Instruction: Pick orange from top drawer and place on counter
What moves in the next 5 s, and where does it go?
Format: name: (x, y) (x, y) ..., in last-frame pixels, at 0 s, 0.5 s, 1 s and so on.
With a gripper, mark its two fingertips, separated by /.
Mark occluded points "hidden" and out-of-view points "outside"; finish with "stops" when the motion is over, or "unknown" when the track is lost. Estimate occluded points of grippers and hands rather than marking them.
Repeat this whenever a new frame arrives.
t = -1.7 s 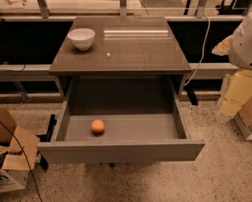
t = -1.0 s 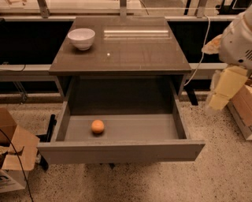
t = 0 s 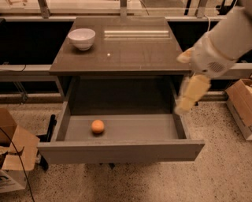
robot gripper: (179, 113)/(178, 59) (149, 107)/(147, 60) (132, 109)/(131, 65) (120, 114)/(122, 73) (109, 119)/(112, 80) (97, 127)/(102, 91) (89, 135)/(95, 100) (85, 140)/(91, 107) (85, 140)/(91, 108) (85, 140)/(89, 111) (84, 140)/(89, 110)

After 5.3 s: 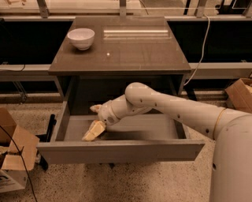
orange: (98, 126) (98, 126) (98, 126) (98, 126) (98, 126) (98, 126) (98, 126) (97, 126) (96, 125) (98, 120) (104, 100)
robot gripper: (84, 140)/(90, 108) (85, 132)/(90, 98) (84, 122)/(90, 84) (84, 115)/(89, 75) (86, 122)/(91, 84) (90, 131)/(95, 95) (93, 138)/(99, 105) (91, 136)/(95, 116) (90, 132)/(94, 119) (91, 128)/(95, 114) (97, 109)/(102, 94)

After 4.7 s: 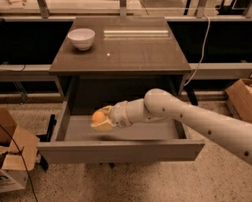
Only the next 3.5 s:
orange: (99, 118) (106, 92) (114, 77) (121, 68) (128, 58) (141, 48) (152, 42) (155, 41)
robot gripper: (92, 125)/(96, 112) (99, 100)/(104, 85) (106, 86)/(112, 71) (113, 76)/(120, 61) (120, 66)/(127, 52) (132, 55)/(140, 43) (143, 47)/(151, 38) (146, 46)/(154, 37)

